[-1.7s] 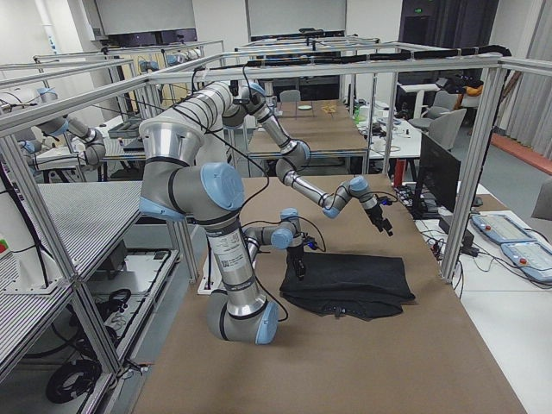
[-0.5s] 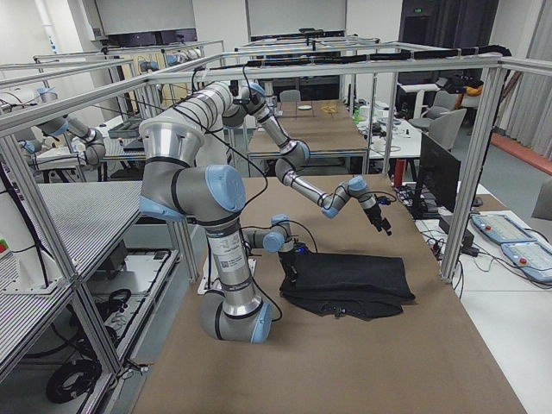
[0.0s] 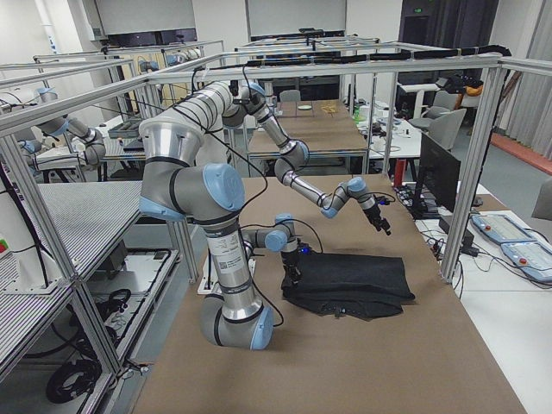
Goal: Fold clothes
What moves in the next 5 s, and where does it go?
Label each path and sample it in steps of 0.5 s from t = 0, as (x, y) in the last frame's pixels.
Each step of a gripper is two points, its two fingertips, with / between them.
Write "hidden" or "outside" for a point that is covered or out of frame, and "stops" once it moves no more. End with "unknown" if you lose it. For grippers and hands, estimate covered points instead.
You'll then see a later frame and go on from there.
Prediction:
black garment: (346, 284) (343, 286) (339, 288) stops
left gripper: (294, 286)/(297, 284) (292, 290)/(295, 287) (291, 294)/(293, 291) (289, 297)/(292, 295) (311, 305)/(314, 302) (336, 312)/(339, 310) (347, 314)/(350, 311) (320, 306)/(325, 305) (281, 307)/(289, 309) (267, 307)/(277, 310) (266, 308)/(275, 311)

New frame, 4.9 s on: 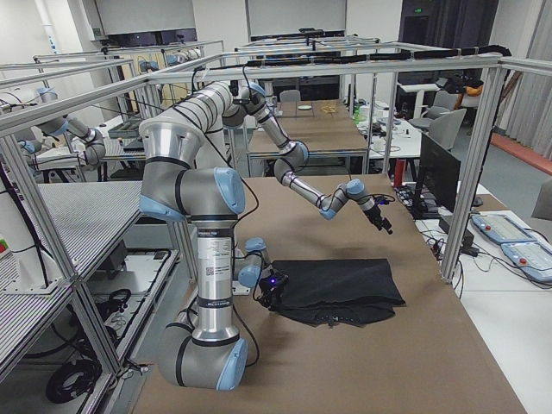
left gripper: (266, 308)/(275, 311) (267, 309)/(274, 311) (269, 310)/(274, 311) (271, 310)/(273, 311) (271, 308)/(273, 309) (271, 304)/(273, 305) (270, 302)/(273, 303) stops
right gripper: (380, 229)/(391, 234) (380, 229)/(391, 234) (380, 229)/(391, 234) (380, 229)/(391, 234) (380, 229)/(391, 234) (380, 230)/(390, 234) (345, 237)/(354, 241) (310, 245)/(318, 248) (278, 253)/(284, 255) (273, 257)/(279, 259) (270, 261)/(275, 262)

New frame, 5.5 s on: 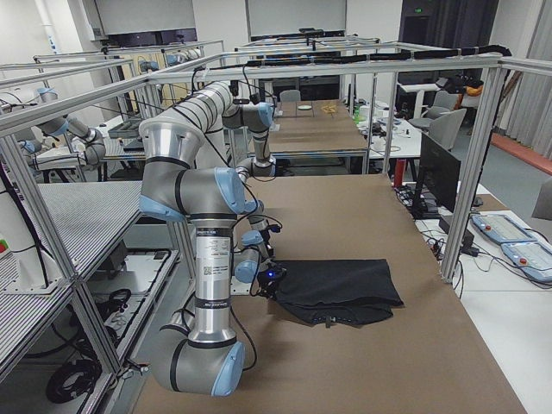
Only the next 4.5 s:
black garment: (335, 290) (338, 290) (341, 289) (344, 289) (353, 289) (358, 289) stops
left gripper: (269, 299)/(272, 300) (284, 291)/(286, 292) (298, 283)/(301, 283) (313, 274)/(315, 275) (353, 285)/(355, 285) (384, 295)/(389, 296) (404, 311)/(413, 315) (427, 348)/(439, 351) (449, 385)/(465, 386) (467, 412)/(486, 412)
right gripper: (271, 261)/(273, 262) (285, 253)/(288, 254) (299, 245)/(302, 246) (314, 237)/(316, 238) (348, 240)/(350, 241) (374, 243)/(379, 245) (383, 238)/(391, 241) (374, 215)/(382, 218) (366, 193)/(373, 195) (359, 175)/(366, 177)

